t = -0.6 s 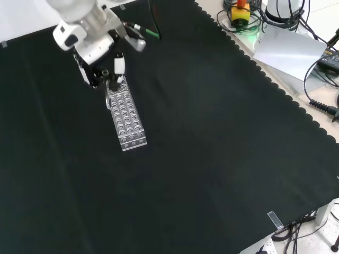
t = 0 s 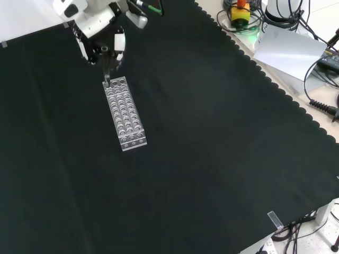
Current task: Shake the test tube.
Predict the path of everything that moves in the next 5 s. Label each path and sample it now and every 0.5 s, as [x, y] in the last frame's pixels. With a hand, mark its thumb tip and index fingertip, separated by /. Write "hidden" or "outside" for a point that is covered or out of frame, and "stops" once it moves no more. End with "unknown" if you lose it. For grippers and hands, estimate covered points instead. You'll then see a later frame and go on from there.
clear glass test tube: [106, 68] [104, 44] [103, 20] [102, 5] [106, 23] [109, 42] [109, 48] [101, 22] [99, 5] [101, 18] [104, 37]
white and black robot hand: [113, 68]/[102, 64] outside outside outside outside outside [116, 48]/[105, 43] [107, 24]/[96, 19] outside outside outside

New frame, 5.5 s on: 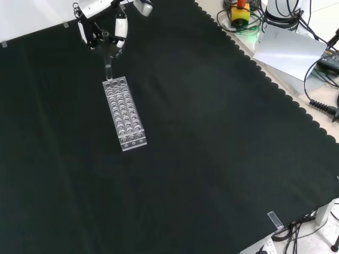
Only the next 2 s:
clear glass test tube: [107, 57] [104, 41] [99, 17] [99, 7] [101, 28]
white and black robot hand: [114, 56]/[103, 51] [110, 42]/[99, 37] [106, 28]/[96, 21] outside [106, 27]/[97, 22]

